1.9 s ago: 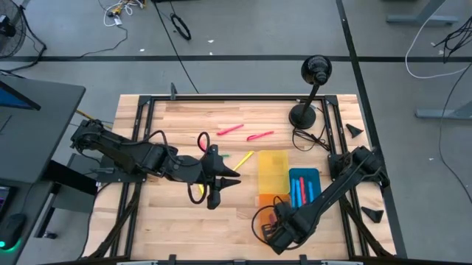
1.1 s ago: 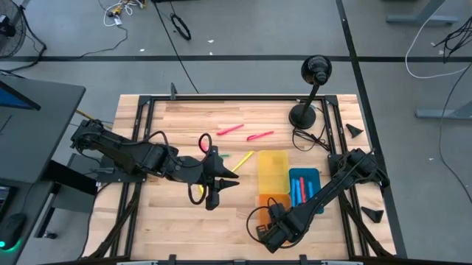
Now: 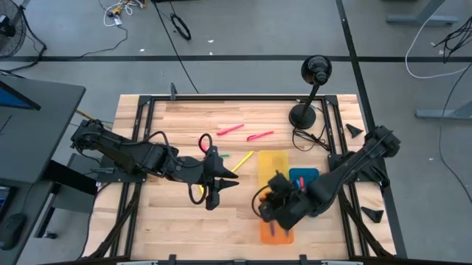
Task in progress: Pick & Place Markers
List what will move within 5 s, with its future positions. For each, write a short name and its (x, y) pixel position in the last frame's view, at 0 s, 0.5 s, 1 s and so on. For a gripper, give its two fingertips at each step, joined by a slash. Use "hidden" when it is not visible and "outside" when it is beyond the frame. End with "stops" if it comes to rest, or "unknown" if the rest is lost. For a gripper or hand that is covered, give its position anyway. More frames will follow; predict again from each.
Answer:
robot's left gripper: (238, 177)/(238, 183) (242, 173)/(243, 179) (238, 160)/(241, 167) (213, 134)/(224, 138) (194, 115)/(205, 118) (192, 97)/(195, 109) (201, 106)/(194, 115) (199, 124)/(190, 132) (202, 133)/(194, 139) (205, 137)/(196, 143) (205, 140)/(196, 145)
robot's right gripper: (260, 200)/(265, 196) (249, 190)/(251, 182) (247, 188)/(247, 179) (244, 182)/(244, 172) (244, 181)/(244, 172) (244, 181)/(244, 172) (243, 181)/(243, 171) (243, 180)/(243, 171) (243, 180)/(243, 171) (242, 178)/(243, 168) (242, 176)/(243, 167)

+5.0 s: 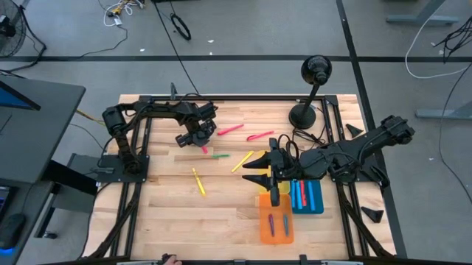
short pink marker: (202, 146) (201, 146) (208, 141) (215, 136) (220, 129) (223, 128) (228, 137) (235, 154) (240, 163) stops
robot's left gripper: (205, 140)/(196, 145) (197, 145)/(196, 146) (198, 144)/(197, 144) (209, 136)/(208, 137) (213, 130)/(213, 131) (218, 130)/(218, 131) (225, 141)/(225, 143) (232, 157)/(232, 159) (239, 166)/(239, 168) stops
robot's right gripper: (242, 176)/(243, 167) (242, 176)/(243, 167) (242, 176)/(243, 168) (245, 185)/(245, 177) (248, 192)/(248, 183) (244, 178)/(245, 170) (242, 174)/(243, 166) (239, 172)/(240, 158) (239, 172)/(240, 157) (235, 173)/(236, 159) (235, 167)/(235, 165)

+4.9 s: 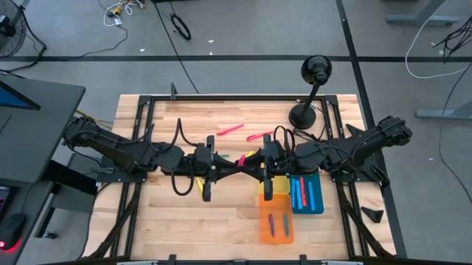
short pink marker: (240, 163) (244, 163) (255, 174) hidden (288, 211) hidden hidden hidden hidden hidden (277, 225)
robot's left gripper: (240, 167)/(240, 169) (240, 168)/(239, 175) (236, 176)/(233, 189) (232, 178)/(230, 190) stops
robot's right gripper: (235, 168)/(235, 164) (239, 167)/(239, 166) (252, 178)/(252, 178) (273, 201)/(273, 201) (284, 210)/(284, 210) (278, 221)/(279, 221) (277, 226)/(279, 225) (275, 227)/(277, 226) (274, 228)/(278, 227) (275, 219)/(280, 217) (268, 198)/(272, 195)

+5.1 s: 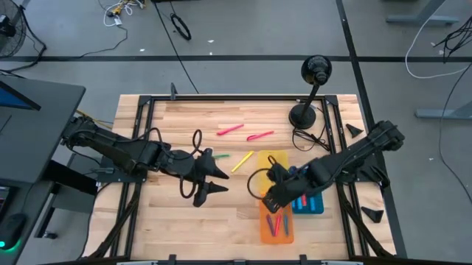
green marker: (221, 156) (221, 156) (221, 156) (221, 156) (221, 156) hidden hidden hidden hidden (219, 161) (217, 171)
robot's left gripper: (229, 178)/(228, 190) (225, 171)/(225, 183) (218, 152)/(218, 165) (213, 136)/(214, 148) (217, 140)/(217, 151) (221, 145)/(221, 156) (219, 149)/(219, 159) (219, 153)/(219, 155) (218, 153)/(219, 155) (219, 160)/(219, 161) (215, 173)/(215, 175)
robot's right gripper: (267, 194)/(271, 191) (266, 183)/(270, 174) (268, 183)/(271, 173) (268, 183)/(271, 172) (268, 183)/(270, 173) (268, 183)/(270, 173) (268, 183)/(270, 173) (265, 180)/(268, 170) (265, 180)/(268, 170) (263, 180)/(268, 172) (262, 182)/(266, 174)

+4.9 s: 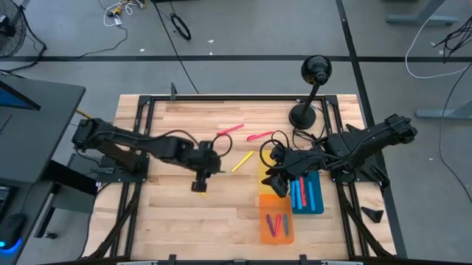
green marker: (216, 171) (221, 172) (230, 166) (235, 165) (243, 172) (245, 173) (247, 173) (255, 170) (263, 168) (279, 181) hidden
robot's left gripper: (216, 170)/(215, 172) (221, 170)/(220, 172) (228, 162)/(227, 163) (236, 163)/(235, 164) (245, 170)/(244, 171) (246, 168)/(245, 169) (246, 169)/(245, 171) (245, 166)/(243, 175) (229, 163)/(227, 175) (223, 161)/(222, 173) (223, 161)/(221, 172)
robot's right gripper: (262, 182)/(266, 174) (259, 185)/(264, 180) (247, 179)/(251, 178) (244, 175)/(248, 174) (240, 176)/(244, 176) (242, 179)/(245, 179) (245, 178)/(245, 178) (247, 171)/(247, 171) (259, 173)/(259, 173) (276, 189)/(277, 190) (273, 208)/(274, 208)

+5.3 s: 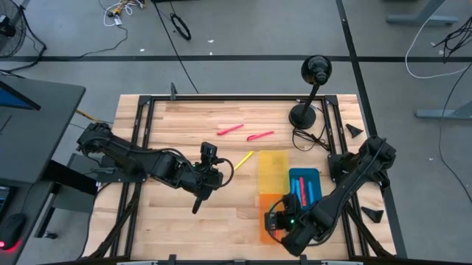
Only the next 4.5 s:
robot's left gripper: (223, 160)/(221, 172) (223, 161)/(221, 173) (223, 164)/(221, 176) (223, 164)/(221, 176) (223, 163)/(221, 175) (223, 163)/(221, 175) (223, 163)/(221, 175) (223, 163)/(222, 175) (230, 168)/(231, 181) (229, 172)/(228, 185)
robot's right gripper: (272, 218)/(272, 218) (272, 223)/(273, 223) (273, 225)/(274, 225) (272, 225)/(273, 225) (271, 226)/(274, 225) (269, 225)/(275, 225) (278, 216)/(283, 215) (272, 213)/(275, 207) (256, 189)/(257, 181) (254, 172)/(254, 164)

